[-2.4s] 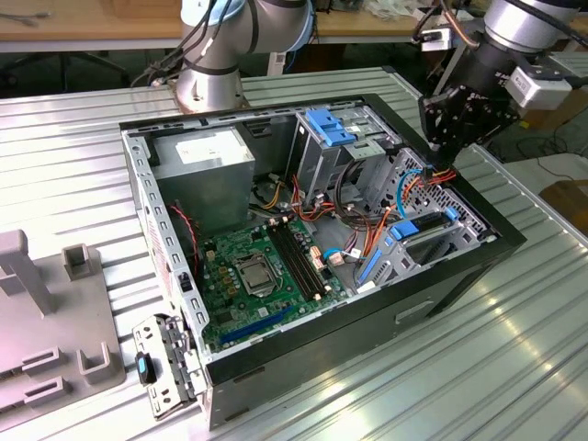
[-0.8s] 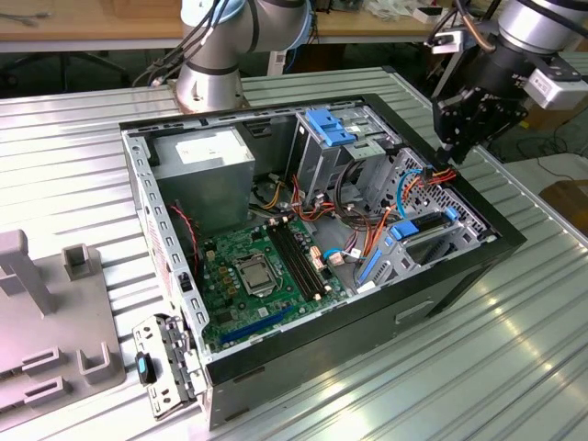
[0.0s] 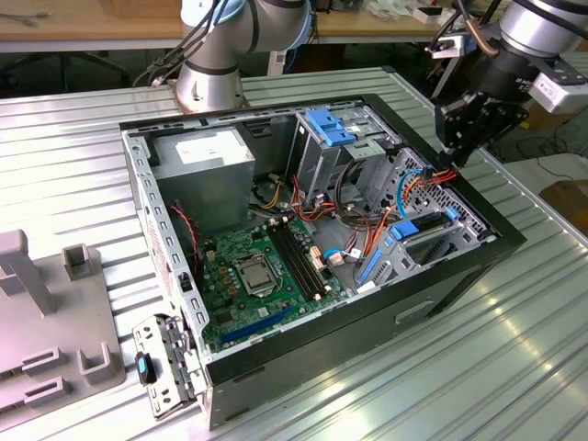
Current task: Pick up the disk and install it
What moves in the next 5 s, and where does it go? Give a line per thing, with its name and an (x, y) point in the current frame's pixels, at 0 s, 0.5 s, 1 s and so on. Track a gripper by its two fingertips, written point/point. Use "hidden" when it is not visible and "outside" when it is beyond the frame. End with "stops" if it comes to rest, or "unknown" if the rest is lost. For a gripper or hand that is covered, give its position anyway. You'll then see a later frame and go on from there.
SATA power cable connector: (450, 173) (450, 173) (451, 174) (451, 174) (451, 174) (451, 173) (452, 172) (452, 171) (447, 173) (439, 175) (434, 177)
gripper: (445, 160)/(457, 159) (446, 162)/(458, 161) (449, 166)/(461, 165) (454, 168)/(458, 168) (454, 168)/(458, 168) (456, 165)/(460, 165) (458, 165)/(462, 164) (458, 165)/(462, 165) (454, 166)/(458, 166) (442, 169)/(447, 170) (439, 171)/(444, 172)

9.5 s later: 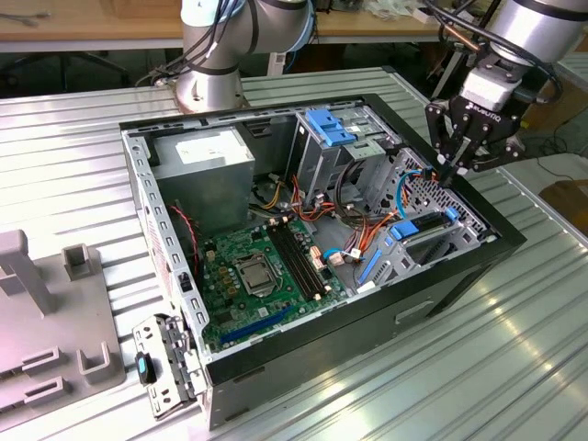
SATA power cable connector: (439, 180) (439, 180) (438, 181) (435, 182) (433, 182) (429, 183) (429, 184) (431, 185) (431, 189) (433, 194) (431, 198)
gripper: (444, 175)/(449, 178) (444, 176)/(448, 179) (443, 177)/(447, 179) (441, 177)/(445, 180) (439, 178)/(443, 181) (435, 180)/(439, 183) (435, 180)/(438, 184) (438, 180)/(441, 183) (439, 183)/(442, 186) (440, 187)/(444, 191) (439, 193)/(443, 197)

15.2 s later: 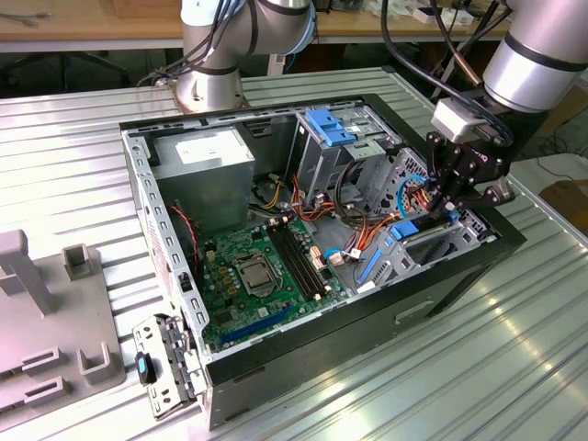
gripper: (438, 207)/(441, 211) (437, 209)/(440, 212) (437, 208)/(440, 212) (439, 202)/(445, 209) (442, 205)/(442, 206) (442, 205)/(442, 206) (442, 205)/(442, 205) (442, 205)/(443, 205) (445, 201)/(445, 201) (446, 200)/(447, 200) (449, 196)/(449, 196)

